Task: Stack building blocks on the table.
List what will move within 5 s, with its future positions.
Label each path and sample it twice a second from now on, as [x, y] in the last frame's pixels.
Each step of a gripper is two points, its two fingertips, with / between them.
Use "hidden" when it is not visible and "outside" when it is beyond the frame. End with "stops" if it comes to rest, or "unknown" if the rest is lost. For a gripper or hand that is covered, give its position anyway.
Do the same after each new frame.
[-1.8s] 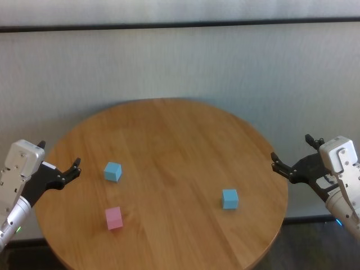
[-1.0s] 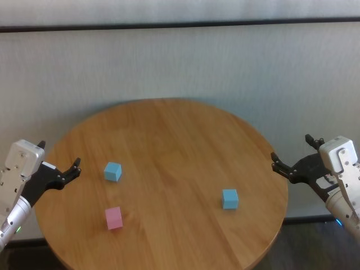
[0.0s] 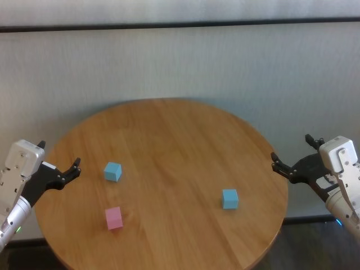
robot's left gripper: [43, 140]/[76, 156] [41, 140]/[73, 156] [45, 150]/[75, 172] [67, 171]/[89, 198] [88, 187]/[104, 216] [102, 200]/[114, 230] [108, 203]/[119, 233] [110, 202]/[121, 232] [112, 201]/[124, 231] [113, 200]/[125, 229] [114, 201]/[125, 228]

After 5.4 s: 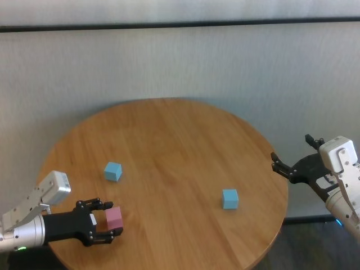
pink cube: [114, 218] [115, 219] [118, 216] [128, 212] [142, 210] [151, 208] stops
robot's left gripper: [115, 203]/[124, 226] [117, 207]/[123, 222] [120, 206]/[124, 218] [131, 202]/[135, 214] [147, 199]/[151, 212] [155, 197]/[159, 209] [156, 196]/[161, 208] [155, 194]/[161, 210] [152, 187]/[162, 212] [138, 164]/[154, 190] [104, 129]/[129, 147]

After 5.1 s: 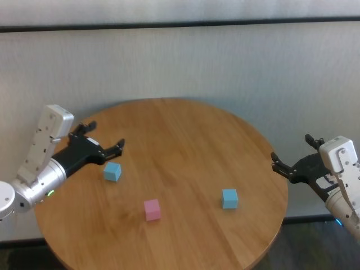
robot's left gripper: [96, 124]/[123, 141] [69, 115]/[99, 129] stops
robot's right gripper: [272, 154]/[303, 138] [272, 154]/[303, 138] [262, 160]/[292, 144] [233, 180]/[261, 165] [221, 198]/[249, 185] [220, 199]/[249, 190] [219, 198]/[249, 190] [217, 196]/[247, 189] [215, 198]/[245, 191] [213, 199]/[243, 192] [214, 198]/[241, 192]

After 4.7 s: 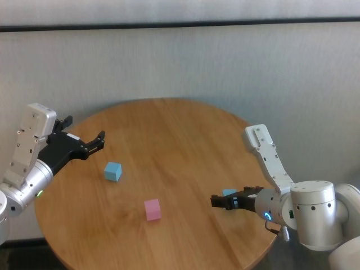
light blue cube: [230, 199] [230, 199] [230, 198] [229, 197] [211, 184] [188, 189] [169, 192] [164, 194] [159, 196] [155, 198] [152, 198]
robot's right gripper: [213, 199]/[242, 192] [216, 198]/[239, 192] [221, 197]/[235, 193] [218, 193]/[229, 189] [200, 186]/[210, 181] [178, 191]/[186, 183] [161, 197]/[168, 188] [154, 201]/[160, 191] [153, 202]/[158, 192] [149, 205]/[155, 195] [147, 206]/[152, 195]

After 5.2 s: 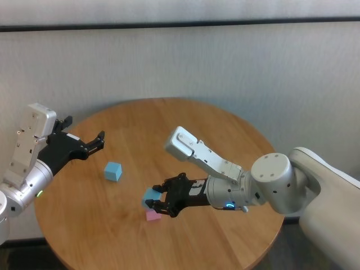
robot's left gripper: [70, 116]/[100, 130] [70, 116]/[100, 130] [70, 116]/[100, 130] [70, 116]/[100, 130] [70, 116]/[100, 130] [70, 116]/[100, 130] [70, 116]/[101, 130] [77, 121]/[107, 135] [84, 136]/[114, 148] [92, 144]/[121, 155] [94, 150]/[122, 161]
robot's right gripper: [146, 205]/[152, 195] [146, 205]/[152, 194] [145, 205]/[152, 194] [143, 209]/[153, 190] [140, 202]/[156, 177] [155, 165]/[178, 141] [187, 140]/[215, 119] [196, 137]/[224, 117] stops

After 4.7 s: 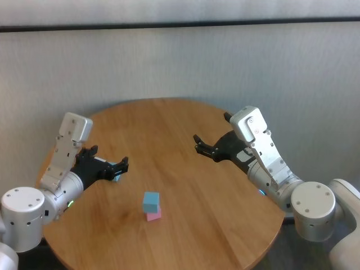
light blue cube: [112, 172] [112, 172] [112, 172] [112, 172] [112, 171] [112, 171] [111, 171] [108, 170] [110, 163] [117, 160] [130, 164]
robot's left gripper: [94, 147]/[122, 157] [94, 152]/[122, 162] [95, 156]/[123, 164] [94, 160]/[122, 168] [93, 161]/[120, 169] [93, 160]/[120, 168] [96, 161]/[117, 168] [100, 163]/[113, 167] [103, 157]/[114, 161] [112, 149]/[122, 156] [127, 154]/[135, 162]

